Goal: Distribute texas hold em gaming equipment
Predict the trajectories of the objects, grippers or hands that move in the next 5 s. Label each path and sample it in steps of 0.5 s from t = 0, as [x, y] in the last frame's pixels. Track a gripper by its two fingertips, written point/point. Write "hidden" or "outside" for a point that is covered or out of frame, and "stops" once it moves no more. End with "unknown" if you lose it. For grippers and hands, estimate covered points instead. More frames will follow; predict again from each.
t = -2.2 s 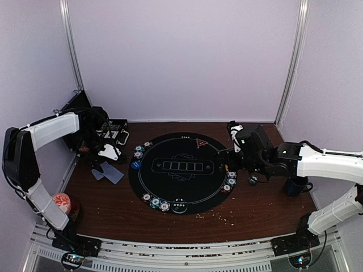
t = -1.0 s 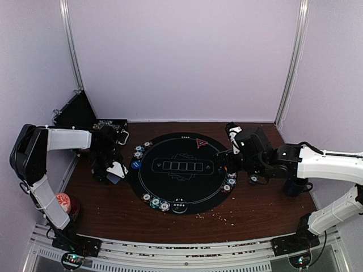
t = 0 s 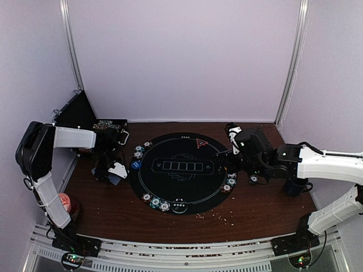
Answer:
blue-backed card deck: [114, 175] [115, 174] [115, 172] [117, 168] [112, 163] [108, 163] [105, 164] [103, 165] [103, 165] [102, 166] [102, 168]
left gripper: [109, 184]/[130, 178] [110, 181]/[131, 175] [111, 178]/[132, 172] [111, 173]/[131, 165] [107, 170]/[125, 158] [104, 172]/[120, 157] [104, 173]/[117, 157] [103, 174]/[115, 158] [104, 173]/[115, 157] [104, 175]/[115, 159] [103, 177]/[114, 161]
right gripper: [217, 170]/[214, 157] [217, 170]/[214, 157] [217, 170]/[214, 157] [217, 170]/[214, 157] [215, 172]/[213, 159] [212, 173]/[209, 160] [210, 174]/[207, 162] stops

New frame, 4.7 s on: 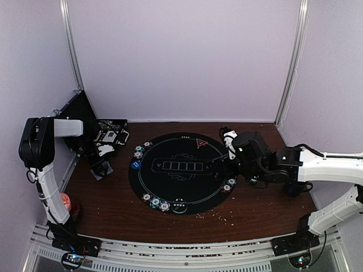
loose blue-backed playing cards: [102, 171] [102, 171] [102, 171] [102, 171] [102, 171] [102, 171] [102, 171] [104, 173] [106, 174] [107, 175] [107, 177]
right gripper: [209, 175]/[206, 163] [209, 175]/[206, 163] [209, 175]/[206, 163] [209, 175]/[206, 163] [209, 175]/[206, 163] [209, 175]/[206, 163] [209, 175]/[206, 163] [202, 174]/[199, 162] [192, 173]/[190, 161] [159, 172]/[158, 161] [140, 171]/[139, 160]

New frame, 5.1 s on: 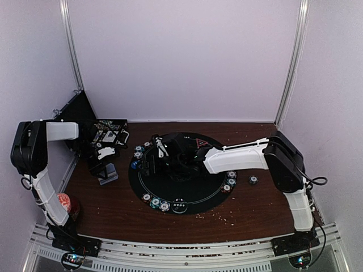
right gripper: [138, 171]/[137, 160] [137, 172]/[136, 163] [142, 176]/[140, 167] [144, 176]/[142, 167] [146, 177]/[144, 168] [146, 177]/[145, 169] [147, 178]/[145, 169] [147, 178]/[145, 169] [144, 175]/[142, 166] [136, 173]/[135, 164] [128, 174]/[127, 166]

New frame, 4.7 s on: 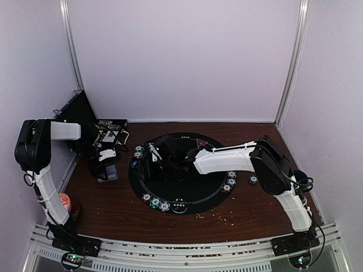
blue-backed card deck: [109, 171] [109, 169] [110, 168] [111, 168] [113, 170] [115, 173] [116, 176] [117, 176] [117, 177] [116, 179] [121, 179]
left gripper: [105, 180]/[118, 165] [105, 178]/[117, 163] [106, 176]/[117, 161] [107, 176]/[118, 161] [110, 179]/[122, 162] [113, 182]/[125, 165] [114, 184]/[128, 167] [115, 184]/[129, 167] [115, 185]/[129, 168] [115, 188]/[130, 168] [118, 187]/[134, 164]
right gripper: [132, 174]/[132, 165] [124, 173]/[124, 166] [118, 173]/[118, 168] [116, 173]/[116, 168] [116, 173]/[117, 169] [116, 173]/[117, 169] [117, 176]/[118, 172] [116, 175]/[117, 172] [117, 174]/[118, 171] [117, 176]/[118, 176] [123, 177]/[124, 178]

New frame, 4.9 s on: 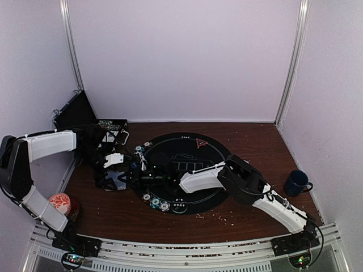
blue-backed card deck: [116, 180] [138, 176] [160, 172] [178, 168] [168, 169] [158, 165] [154, 167] [152, 170] stops
left gripper: [115, 189]/[132, 167] [126, 180]/[140, 154] [138, 170]/[148, 141] [148, 163]/[155, 131] [155, 172]/[152, 145] [152, 178]/[155, 150] [154, 182]/[158, 156] [156, 183]/[161, 160] [157, 183]/[162, 161] [158, 183]/[162, 162] [158, 183]/[162, 163]
right gripper: [117, 178]/[118, 180] [139, 173]/[140, 175] [161, 169]/[162, 170] [180, 164]/[181, 166] [171, 165]/[173, 167] [161, 161]/[163, 162] [158, 162]/[159, 164] [155, 165]/[156, 167] [154, 168]/[155, 170] stops

